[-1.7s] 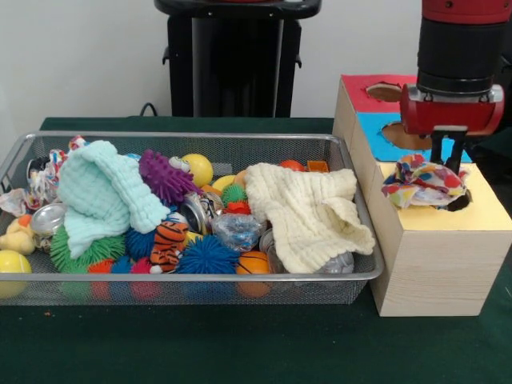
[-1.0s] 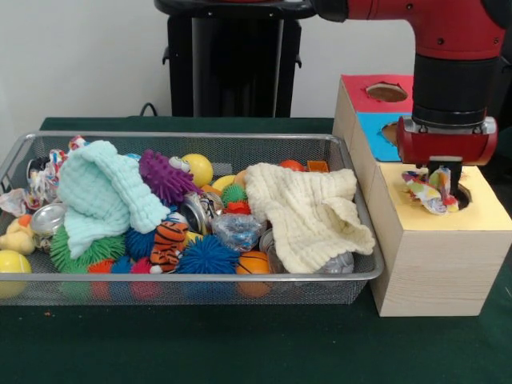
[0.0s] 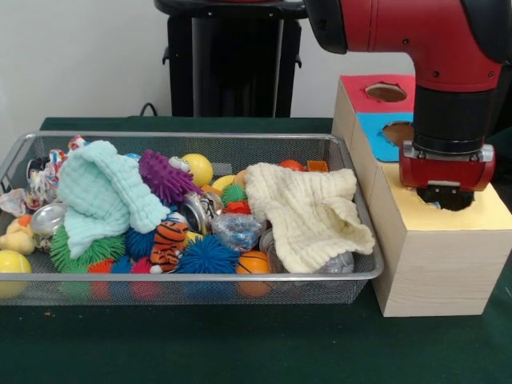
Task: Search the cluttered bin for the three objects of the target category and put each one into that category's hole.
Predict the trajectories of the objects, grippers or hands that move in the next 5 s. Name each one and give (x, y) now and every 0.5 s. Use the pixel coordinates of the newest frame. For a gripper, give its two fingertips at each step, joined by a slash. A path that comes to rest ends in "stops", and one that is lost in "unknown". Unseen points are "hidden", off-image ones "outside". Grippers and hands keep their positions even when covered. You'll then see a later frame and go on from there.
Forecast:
polka-dot paper napkin: (438, 214) (438, 214) (442, 203) (442, 208) stops
gripper: (446, 237)/(427, 236) (447, 231)/(422, 229) (451, 193)/(424, 191) (458, 168)/(427, 166) (473, 131)/(436, 130) (409, 121)/(373, 118) (315, 109)/(280, 102) (265, 80)/(233, 73) (226, 55)/(196, 47) (182, 54)/(156, 46) (148, 71)/(124, 63)

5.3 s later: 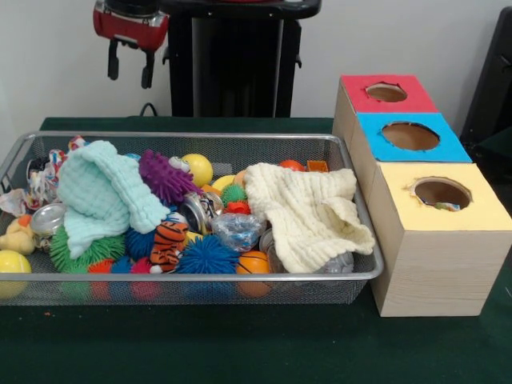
gripper: (138, 85)/(113, 79) (148, 98)/(124, 94) (125, 98)/(102, 95) (126, 102)/(105, 101) (143, 110)/(122, 111) (139, 120)/(118, 121) (130, 129)/(108, 130) (114, 134)/(92, 136) (106, 131)/(83, 133) (93, 122)/(69, 123) (80, 111)/(55, 112)

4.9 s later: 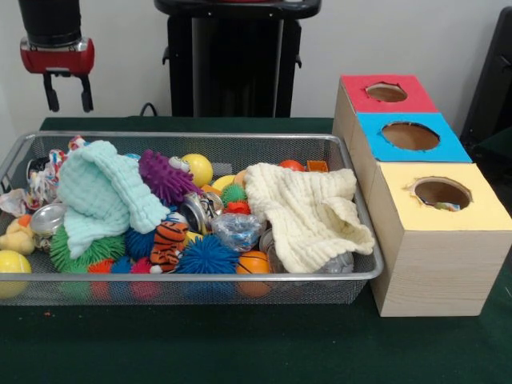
polka-dot paper napkin: (46, 179) (46, 179) (46, 179) (46, 179) (46, 179) (42, 183) (43, 184) (45, 185) (44, 184) (42, 178) (40, 160)
gripper: (80, 112)/(56, 112) (80, 119)/(55, 119) (88, 128)/(62, 129) (89, 130)/(63, 131) (85, 141)/(59, 142) (73, 155)/(47, 156) (78, 162)/(52, 163) (93, 167)/(67, 169) (85, 171)/(85, 171) (81, 170)/(81, 170) (67, 141)/(67, 141)

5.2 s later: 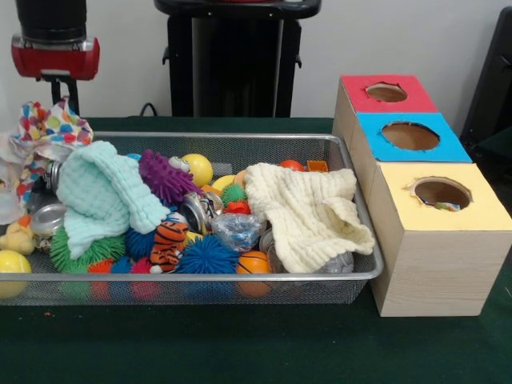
polka-dot paper napkin: (38, 150) (42, 122) (83, 104) (166, 89) (285, 99) (369, 104) (422, 96) (440, 90) (431, 102) (452, 118) (482, 134)
gripper: (64, 126)/(64, 126) (72, 93)/(72, 93) (118, 70)/(118, 70) (190, 57)/(190, 57) (301, 59)/(301, 59) (397, 60)/(397, 60) (453, 48)/(453, 48) (481, 41)/(481, 41) (474, 53)/(474, 53) (496, 77)/(496, 77) outside

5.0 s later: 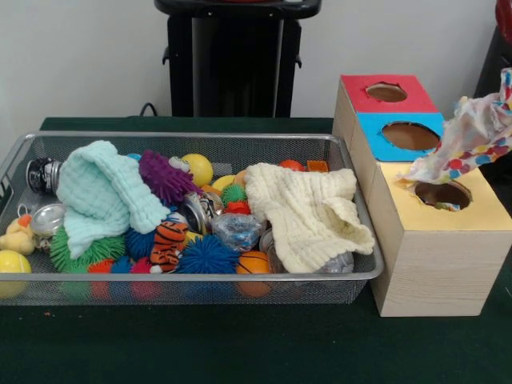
polka-dot paper napkin: (482, 134) (476, 158) (444, 170) (451, 170) (462, 169) (465, 168) (465, 168) (462, 168) (454, 169) (437, 170) (433, 170)
gripper: outside outside (459, 152)/(459, 152) (438, 158)/(438, 158) (471, 155)/(471, 155) (470, 158)/(470, 158) (469, 158)/(469, 158) (462, 158)/(462, 158) (440, 161)/(440, 161) (409, 163)/(409, 163) (404, 164)/(404, 164)

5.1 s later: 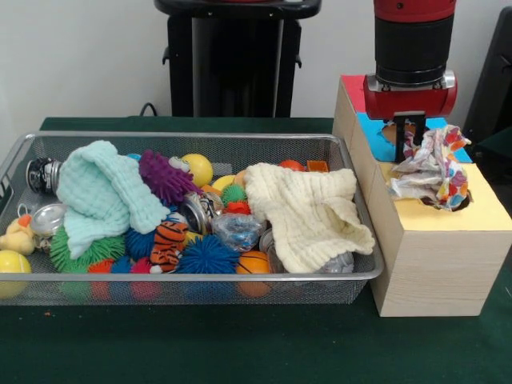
polka-dot paper napkin: (433, 170) (438, 170) (445, 171) (449, 174) (452, 177) (453, 181) (452, 184) (452, 184) (448, 191) (446, 194) (444, 195)
gripper: (404, 164)/(404, 164) (409, 164)/(409, 164) (428, 163)/(428, 163) (434, 165)/(434, 165) (440, 169)/(440, 169) (440, 176)/(440, 176) (441, 182)/(441, 182) (440, 193)/(440, 193) (441, 223)/(441, 223) (437, 234)/(437, 234) (444, 236)/(423, 236)

